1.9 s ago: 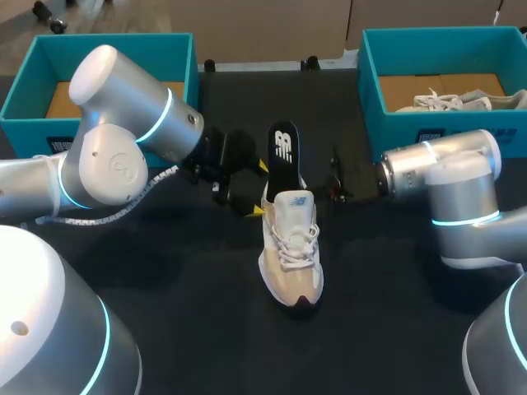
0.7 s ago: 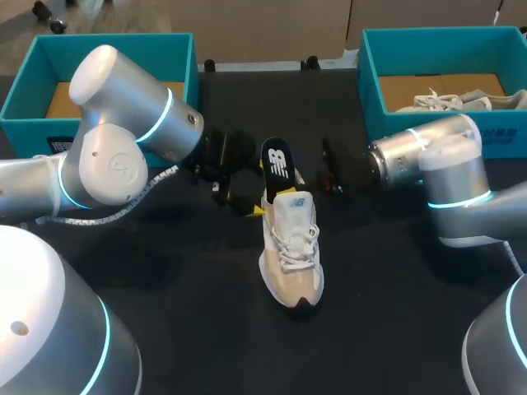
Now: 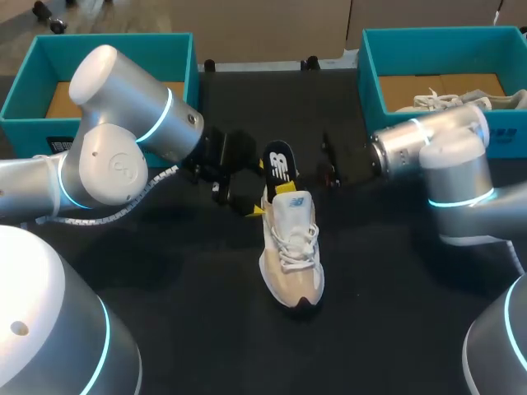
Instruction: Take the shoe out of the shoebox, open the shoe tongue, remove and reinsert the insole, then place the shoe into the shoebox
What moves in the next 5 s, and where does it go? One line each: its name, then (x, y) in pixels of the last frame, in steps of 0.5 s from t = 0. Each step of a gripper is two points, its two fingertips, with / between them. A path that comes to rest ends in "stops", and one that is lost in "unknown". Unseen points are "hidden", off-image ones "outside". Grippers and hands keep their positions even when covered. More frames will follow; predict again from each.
black insole with white logo: (287, 210) (288, 213) (290, 227) (290, 227) (291, 229) (292, 236) stops
robot's right gripper: (276, 194)/(275, 191) (278, 188)/(278, 187) (280, 206)/(280, 206) (279, 194)/(279, 192) (280, 189)/(280, 189) (281, 205)/(281, 205) (280, 205)/(280, 205) (279, 193)/(281, 192) (278, 198)/(278, 198) (276, 198)/(278, 198) (270, 187)/(276, 184)

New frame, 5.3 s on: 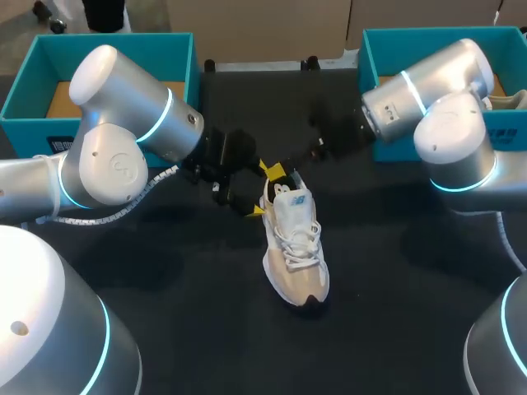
robot's left gripper: (265, 177)/(261, 212) (265, 177)/(261, 212) (265, 177)/(261, 212) (258, 170)/(253, 205) (238, 156)/(230, 192) (209, 138)/(199, 175) (189, 128)/(179, 166) (180, 128)/(169, 166) (165, 121)/(156, 160) stops
robot's right gripper: (268, 178)/(276, 173) (269, 156)/(275, 150) (297, 172)/(297, 172) (306, 176)/(306, 176) (307, 174)/(307, 174) (310, 173)/(310, 173) (296, 175)/(296, 175) (288, 172)/(288, 172) (286, 176)/(286, 176) (290, 185)/(290, 185) (287, 193)/(287, 193)

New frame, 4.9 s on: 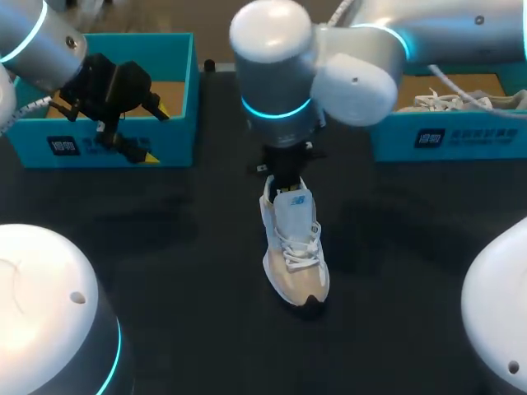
robot's right gripper: (288, 191)/(288, 191) (285, 204)/(285, 204) (289, 211)/(289, 211) (289, 196)/(289, 196) (287, 205)/(287, 205) (285, 194)/(285, 194) (286, 205)/(286, 205) (287, 205)/(287, 205) (290, 206)/(290, 206) (280, 214)/(304, 208) (273, 219)/(314, 210)

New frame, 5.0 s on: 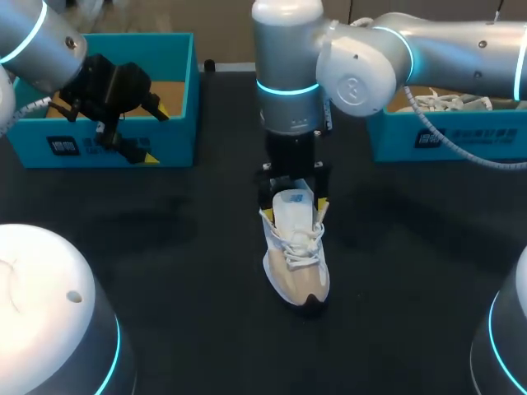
robot's right gripper: (273, 219)/(314, 210) (272, 211)/(315, 203) (271, 206)/(317, 197) (286, 210)/(306, 206) (295, 211)/(298, 211) (291, 214)/(300, 212) (286, 197)/(302, 188) (271, 190)/(293, 163) (269, 193)/(292, 160) (289, 191)/(293, 154) (284, 185)/(283, 150)

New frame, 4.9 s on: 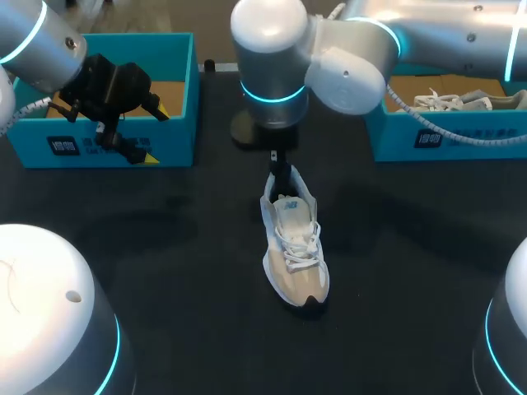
white and beige sneaker: (294, 237) (294, 237) (292, 238) (290, 226) (292, 193) (307, 168) (329, 148) (352, 127) (375, 114) (398, 98) (428, 78)
black insole with white logo: (294, 239) (294, 239) (292, 240) (290, 228) (292, 196) (307, 172) (329, 152) (351, 132) (373, 119) hidden hidden
robot's right gripper: (285, 185)/(285, 149) (286, 186)/(284, 165) (287, 185)/(286, 177) (287, 177)/(287, 171) (289, 140)/(289, 134) (301, 103)/(300, 97) (300, 103)/(300, 97) (331, 72)/(330, 66) (361, 58)/(360, 53) (373, 52)/(372, 47) (418, 26)/(416, 21)

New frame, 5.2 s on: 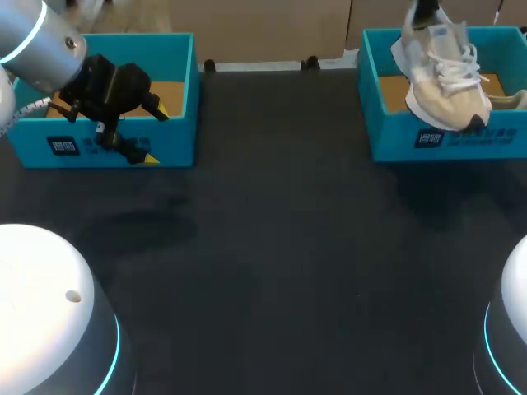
white and beige sneaker: (441, 69) (440, 68) (470, 51) (474, 41) (464, 32) (452, 27) (446, 20) (450, 22) (456, 36) (453, 43) (450, 50)
robot's right gripper: (421, 23)/(419, 18) (423, 21)/(422, 16) (458, 11)/(457, 6) (487, 2)/outside (495, 3)/outside (508, 8)/(514, 5) (513, 12)/(519, 11) (516, 19)/(523, 18) (520, 32)/(525, 31) (514, 39)/(520, 38) (510, 45)/(517, 44)

